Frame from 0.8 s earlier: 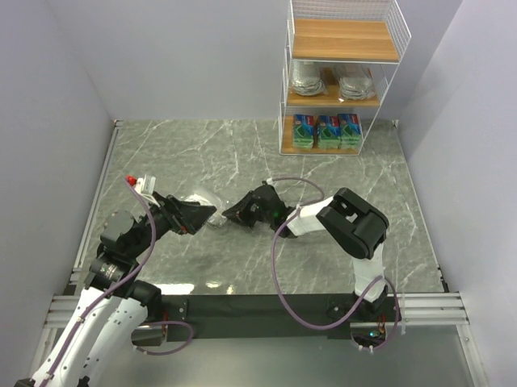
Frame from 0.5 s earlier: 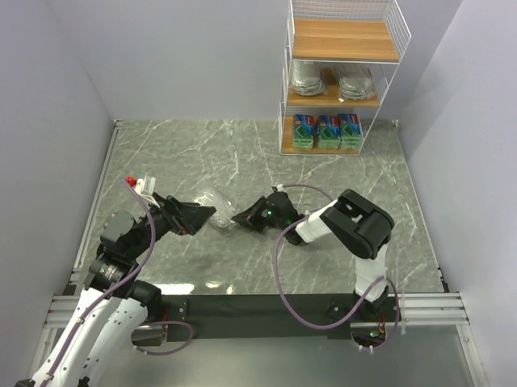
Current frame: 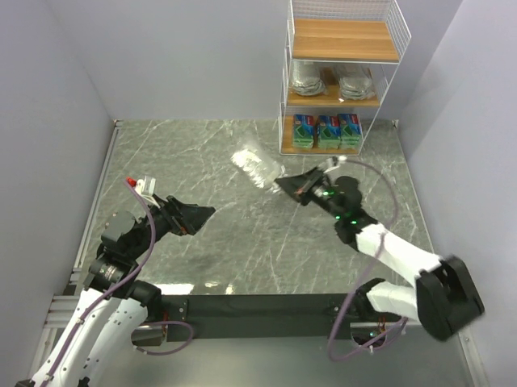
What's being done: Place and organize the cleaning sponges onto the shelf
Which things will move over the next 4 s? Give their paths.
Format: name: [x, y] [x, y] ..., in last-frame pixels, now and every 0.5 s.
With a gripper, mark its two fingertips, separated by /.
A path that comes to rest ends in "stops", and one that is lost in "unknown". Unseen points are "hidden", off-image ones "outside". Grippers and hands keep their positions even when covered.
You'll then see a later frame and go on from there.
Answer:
silver sponge pack in clear plastic: [257, 164] [308, 112] [349, 63] [364, 37] [373, 24] [368, 28] stops
robot's left gripper: [197, 206]/[213, 207] [198, 204]/[214, 205] [198, 204]/[214, 206] [199, 204]/[216, 206] [199, 205]/[216, 206] [198, 205]/[215, 207] [198, 205]/[214, 207] [197, 202]/[214, 201] [204, 192]/[220, 190]
robot's right gripper: [277, 181]/[277, 181] [327, 135]/[327, 135] [362, 86]/[362, 86] [370, 63]/[370, 63] [377, 48]/[377, 48] [381, 35]/[375, 48] [384, 38]/[372, 63] [345, 116]/[345, 129] [329, 187]/[338, 188]

